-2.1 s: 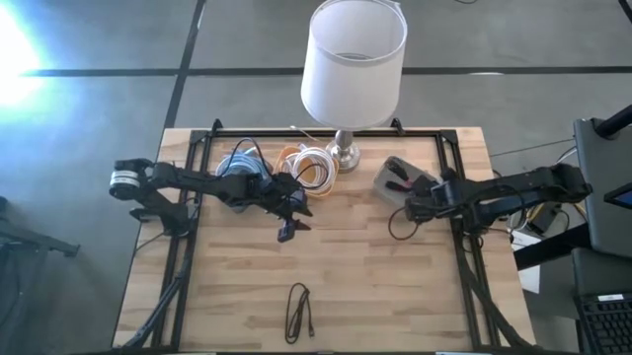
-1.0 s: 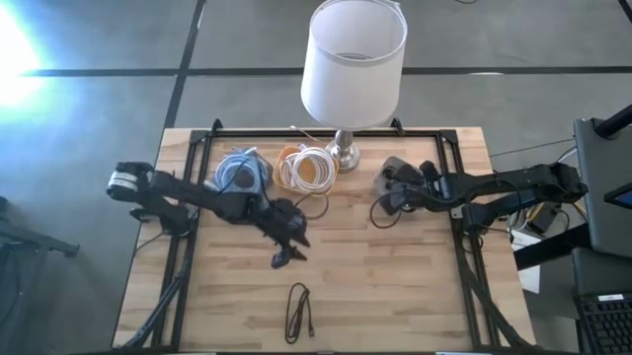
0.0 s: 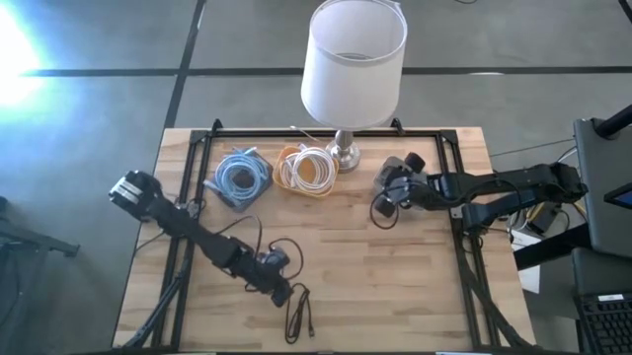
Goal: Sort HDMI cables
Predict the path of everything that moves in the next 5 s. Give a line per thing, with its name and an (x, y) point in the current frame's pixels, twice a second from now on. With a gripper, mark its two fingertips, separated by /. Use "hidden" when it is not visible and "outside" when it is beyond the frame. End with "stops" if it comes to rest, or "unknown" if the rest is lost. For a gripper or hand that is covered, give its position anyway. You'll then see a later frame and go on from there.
black HDMI cable: (298, 314) (298, 314) (298, 311) (304, 295) (312, 269) (315, 259) (317, 257) (321, 254) (334, 238) (347, 221) (365, 200)
robot's left gripper: (288, 284)/(294, 293) (297, 299)/(303, 308) (301, 301)/(305, 309) (309, 293)/(309, 294) (317, 264)/(317, 265) (317, 255)/(317, 256) (319, 253)/(319, 255) (319, 252)/(319, 254) (318, 251)/(319, 255) (317, 245)/(320, 253) (316, 245)/(319, 253)
robot's right gripper: (380, 180)/(384, 174) (369, 174)/(373, 168) (370, 174)/(373, 169) (362, 203)/(363, 197) (344, 230)/(343, 225) (332, 251)/(329, 243) (325, 256)/(322, 248) (325, 252)/(325, 251) (326, 251)/(325, 250) (339, 249)/(339, 248) (368, 200)/(369, 199)

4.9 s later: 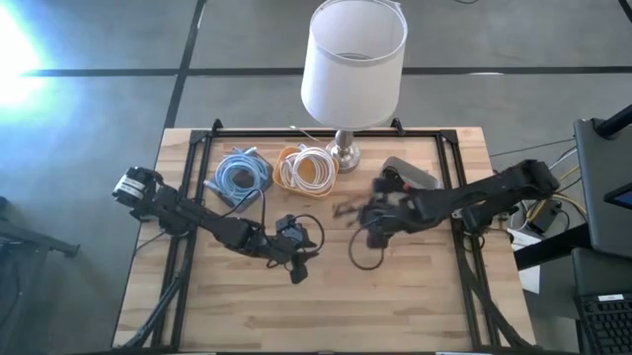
black HDMI cable: (357, 208) (391, 178) (398, 177) (396, 179) (397, 177) (397, 177) (396, 179) stops
robot's right gripper: (360, 212)/(360, 211) (403, 177)/(404, 175) (406, 182)/(408, 180) (406, 182)/(407, 180) (407, 177)/(408, 176) (405, 181)/(406, 179) (401, 189)/(403, 188) (401, 192)/(402, 191) (408, 190)/(410, 189) (405, 191)/(408, 189) (401, 191)/(408, 186)

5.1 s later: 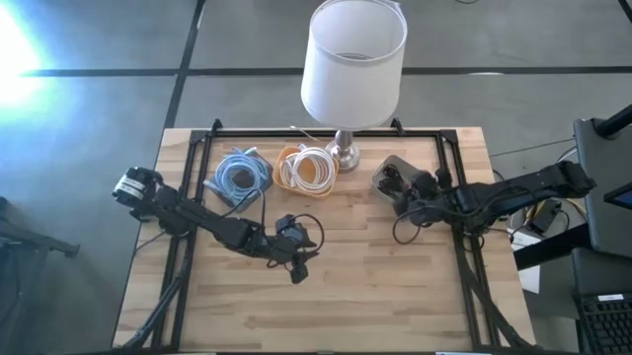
robot's left gripper: (316, 245)/(319, 253) (316, 245)/(319, 253) (314, 234)/(317, 242) (275, 202)/(278, 210) (259, 212)/(258, 221) (245, 214)/(243, 222) (238, 210)/(237, 219) (240, 205)/(239, 213) (242, 199)/(242, 207) (246, 201)/(246, 209) (248, 204)/(249, 212)
robot's right gripper: (401, 185)/(408, 179) (383, 196)/(388, 189) (381, 202)/(384, 194) (380, 213)/(381, 206) (379, 215)/(381, 206) (374, 214)/(376, 205) (385, 201)/(387, 194) (397, 195)/(399, 188) (400, 190)/(401, 184) (403, 191)/(405, 186) (403, 194)/(405, 189)

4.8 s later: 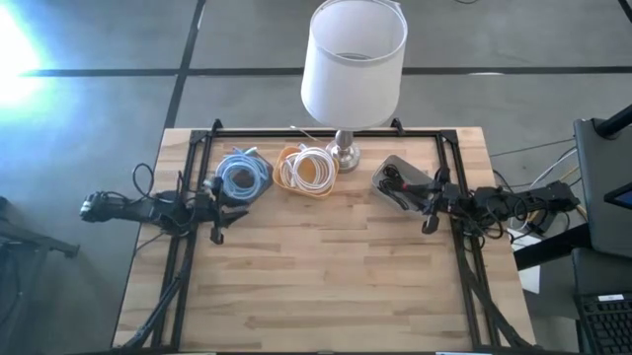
robot's right gripper: (404, 194)/(405, 188) (401, 196)/(403, 192) (396, 212)/(397, 207) (394, 218)/(394, 213) stops

